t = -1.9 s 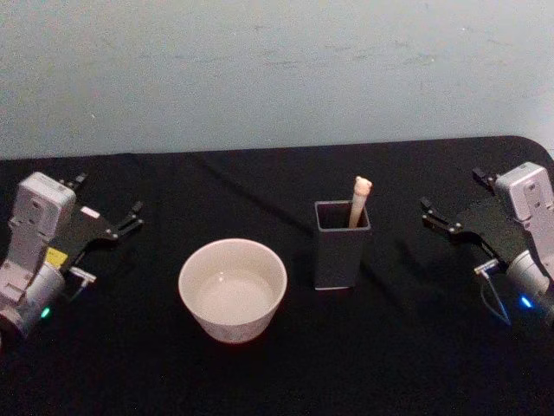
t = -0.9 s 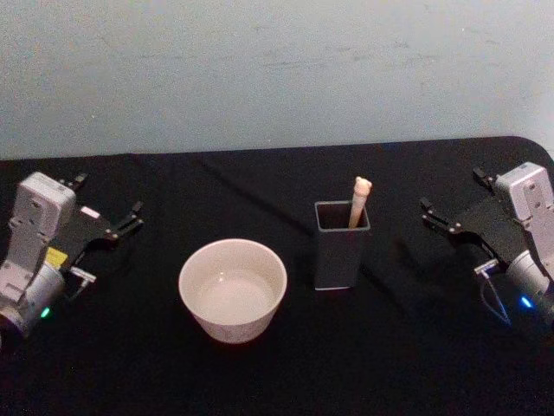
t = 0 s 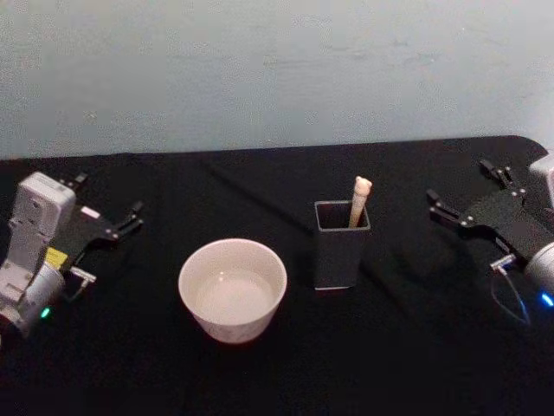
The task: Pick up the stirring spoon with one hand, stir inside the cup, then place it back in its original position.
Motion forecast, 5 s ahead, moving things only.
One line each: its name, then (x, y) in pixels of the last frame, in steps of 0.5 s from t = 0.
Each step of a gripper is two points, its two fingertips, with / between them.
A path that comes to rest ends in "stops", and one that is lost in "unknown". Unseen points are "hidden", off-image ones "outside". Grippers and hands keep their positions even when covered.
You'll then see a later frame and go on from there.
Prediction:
robot's right gripper: (434, 194)/(485, 166) (409, 222)/(455, 192) (380, 220)/(421, 191) (356, 213)/(396, 185) (347, 206)/(386, 180) (344, 202)/(382, 176) (344, 202)/(383, 176) (344, 202)/(383, 176) (351, 196)/(375, 180) (360, 192)/(369, 186) (360, 192)/(369, 186)

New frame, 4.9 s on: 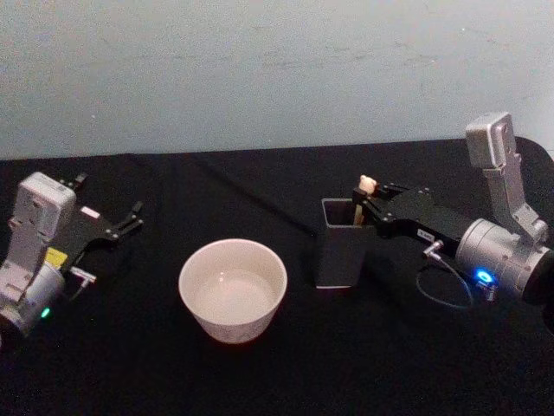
spoon with cream bear-topped handle: (353, 227) (353, 223) (355, 205) (357, 170) (351, 133) (319, 133) (294, 169) (269, 205) (255, 240) (243, 265) (221, 278)
robot's right gripper: (360, 192)/(369, 186) (360, 187)/(368, 182) (362, 168)/(371, 163) (369, 130)/(378, 125) (365, 91)/(374, 86) (334, 89)/(343, 84) (289, 115)/(298, 108) (265, 162)/(272, 153) (255, 203)/(262, 194) (241, 232)/(248, 222) (213, 249)/(219, 238)

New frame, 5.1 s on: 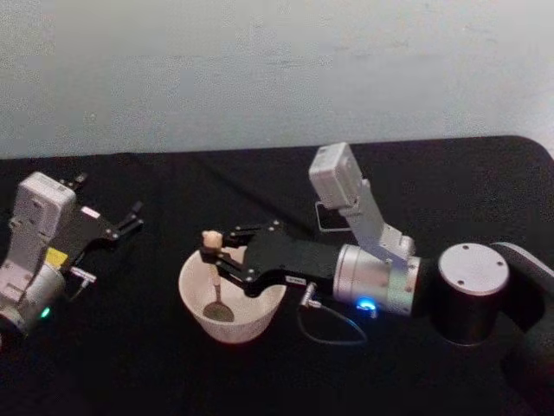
spoon with cream bear-topped handle: (216, 279) (208, 260) (237, 238) (259, 255) (241, 286) (224, 275) (224, 256) (240, 244) (242, 261) (244, 278) (225, 268)
robot's right gripper: (207, 249)/(214, 238) (197, 229)/(204, 219) (228, 206)/(235, 197) (251, 224)/(258, 214) (237, 257)/(243, 246) (208, 256)/(214, 244) (214, 221)/(221, 211) (244, 203)/(252, 194) (259, 229)/(266, 218) (237, 249)/(244, 238) (212, 237)/(219, 227)

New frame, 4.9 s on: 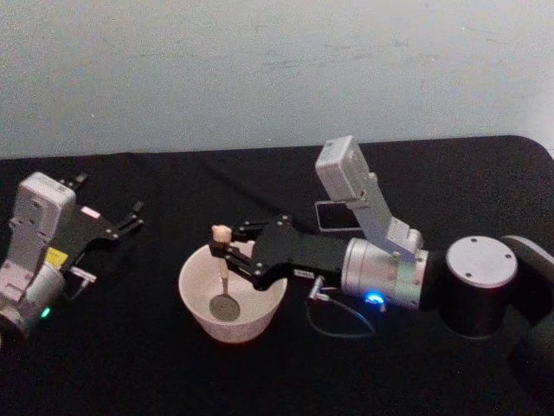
spoon with cream bear-topped handle: (223, 274) (232, 244) (258, 247) (255, 277) (232, 268) (232, 250) (248, 248) (251, 272) (230, 279) (230, 259) (241, 240)
robot's right gripper: (215, 242)/(222, 231) (225, 214)/(232, 204) (259, 220)/(266, 211) (251, 250)/(258, 240) (226, 245)/(232, 234) (226, 213)/(233, 204) (246, 214)/(253, 205) (248, 244)/(255, 233) (221, 262)/(228, 250) (227, 223)/(235, 214) (238, 209)/(246, 200)

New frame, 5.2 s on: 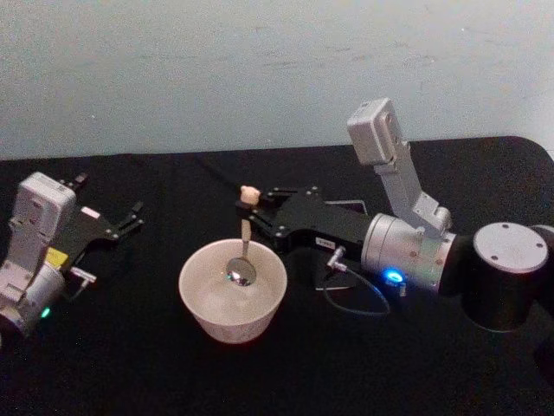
spoon with cream bear-topped handle: (245, 237) (259, 215) (281, 179) (319, 154) (342, 157) (347, 172) (352, 187) (351, 204) (349, 222) (348, 233) (348, 234)
robot's right gripper: (244, 204)/(252, 195) (260, 180)/(268, 171) (285, 138)/(294, 131) (335, 108)/(345, 103) (372, 107)/(381, 103) (373, 126)/(382, 121) (363, 148)/(371, 143) (355, 175)/(363, 170) (352, 192)/(361, 187) (352, 201)/(361, 195) (353, 202)/(361, 197)

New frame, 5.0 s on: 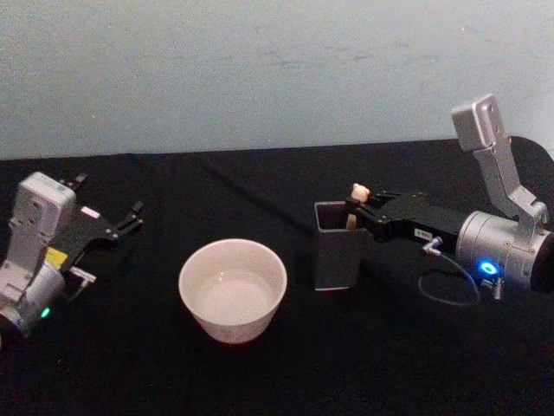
robot's right gripper: (353, 202)/(361, 197) (353, 202)/(361, 196) (351, 202)/(362, 195) (341, 208)/(370, 189) (338, 210)/(376, 185) (380, 122)/(433, 101) (400, 174)/(452, 151) (404, 199)/(454, 176) stops

